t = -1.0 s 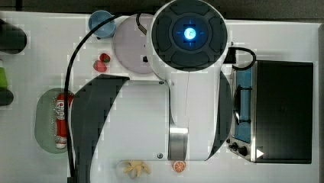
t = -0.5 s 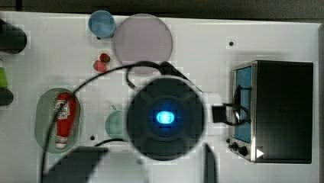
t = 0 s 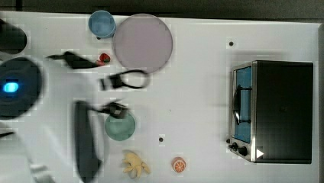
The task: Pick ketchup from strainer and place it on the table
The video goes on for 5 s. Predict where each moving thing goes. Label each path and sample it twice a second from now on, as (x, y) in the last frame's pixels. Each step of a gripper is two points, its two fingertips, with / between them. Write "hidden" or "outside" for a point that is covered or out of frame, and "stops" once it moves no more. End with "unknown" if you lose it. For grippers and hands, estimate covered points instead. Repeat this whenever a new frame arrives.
red ketchup bottle: hidden (64, 119) (64, 119) (64, 119) (67, 119) (68, 120) (67, 120) (61, 100) hidden hidden hidden
green oval strainer: hidden (58, 121) (58, 121) (58, 121) (61, 120) (64, 121) stops
gripper: (118, 108)/(88, 94) (67, 116)/(38, 112) (53, 114)/(25, 114) (68, 123)/(44, 122) (79, 120)/(57, 118) (76, 118)/(60, 117) (74, 122)/(58, 121) (62, 105)/(42, 101) (125, 84)/(107, 76) (189, 101)/(176, 90) (184, 110)/(171, 100)

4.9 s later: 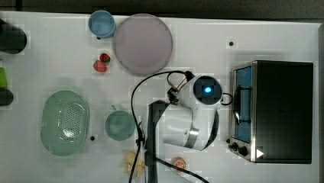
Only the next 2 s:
gripper: (187, 111)/(175, 100) (178, 111)/(161, 100) (179, 110)/(160, 98) (193, 87)/(169, 66) (198, 95)/(170, 66)

